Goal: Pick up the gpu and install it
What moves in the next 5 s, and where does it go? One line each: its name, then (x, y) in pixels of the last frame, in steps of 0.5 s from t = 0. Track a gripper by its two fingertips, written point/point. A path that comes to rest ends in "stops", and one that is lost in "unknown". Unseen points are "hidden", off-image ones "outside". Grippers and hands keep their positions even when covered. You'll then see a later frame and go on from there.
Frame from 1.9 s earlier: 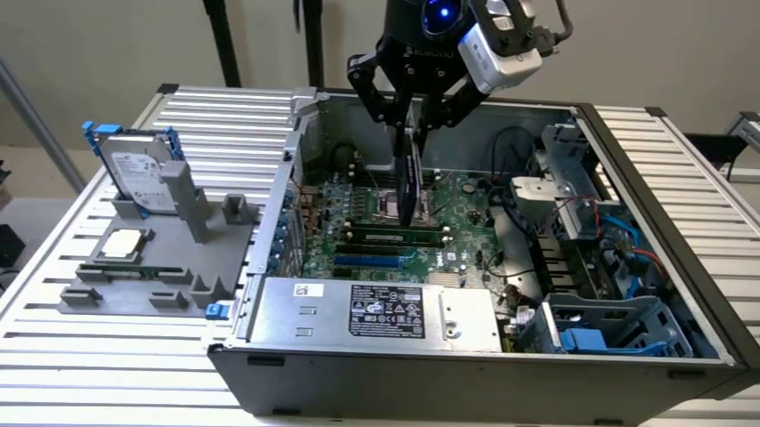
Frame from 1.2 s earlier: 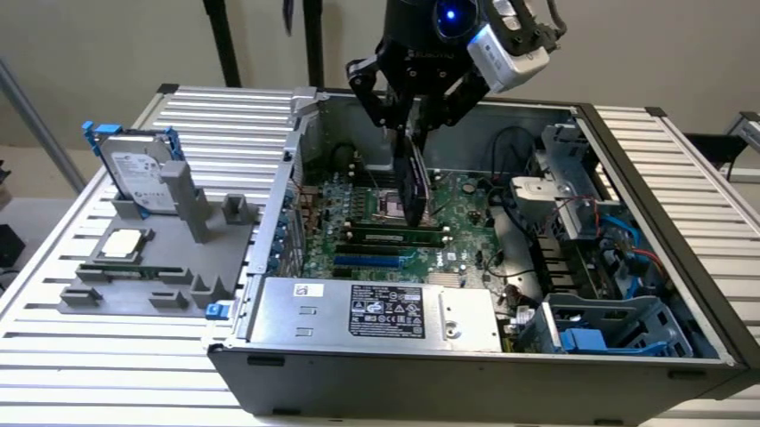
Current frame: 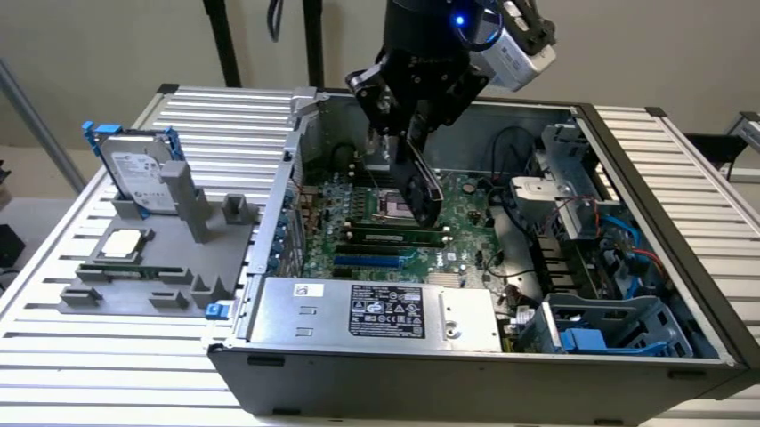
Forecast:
black graphics card: (407, 173) (407, 174) (406, 175) (404, 176) (403, 177) (402, 178) (401, 180) (401, 181) (400, 183) stops
gripper: (411, 154)/(397, 157) (410, 156)/(396, 160) (409, 158)/(396, 162) (408, 160)/(397, 165) (408, 162)/(397, 168) (407, 164)/(397, 170) (406, 166)/(398, 173) (406, 168)/(398, 176) (405, 171)/(399, 179) (405, 174)/(400, 183) (404, 177)/(401, 187)

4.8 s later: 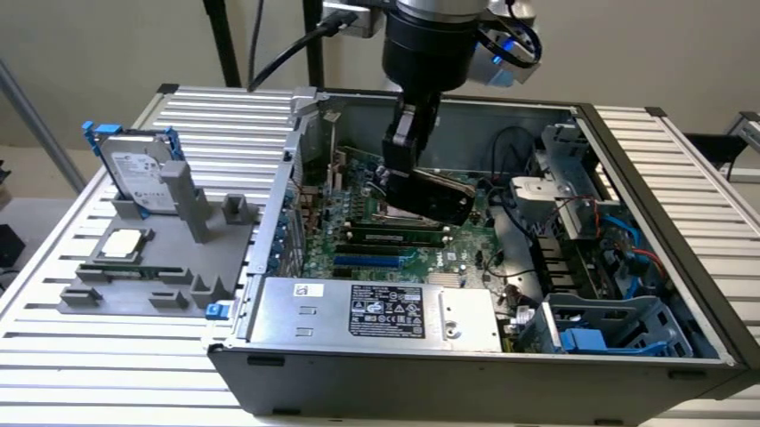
black graphics card: (399, 186) (398, 190) (394, 195) (390, 200) (384, 206) (379, 212) (377, 215) (375, 219) (372, 224) (368, 230) (366, 233)
gripper: (405, 176)/(400, 185) (404, 180)/(401, 189) (403, 186)/(401, 195) (393, 191)/(392, 201) (385, 197)/(384, 207) (382, 203)/(381, 213) (380, 208)/(379, 218) (378, 213)/(378, 223) (377, 217)/(377, 228) (371, 222)/(371, 232) (369, 226)/(368, 236)

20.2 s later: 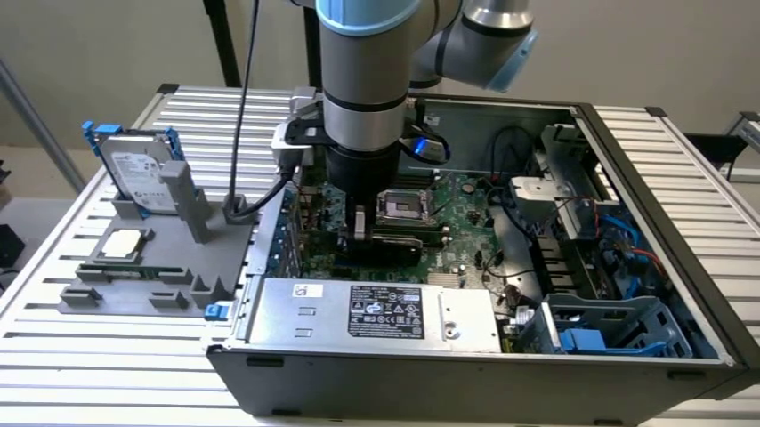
gripper: (360, 242)/(360, 252) (360, 242)/(359, 252) (360, 242)/(359, 252) (360, 240)/(359, 253) (360, 235)/(359, 250) (360, 227)/(359, 242) (360, 224)/(359, 235) (356, 228)/(356, 229) (342, 228)/(342, 228) (330, 227)/(330, 228) (326, 224)/(326, 224)

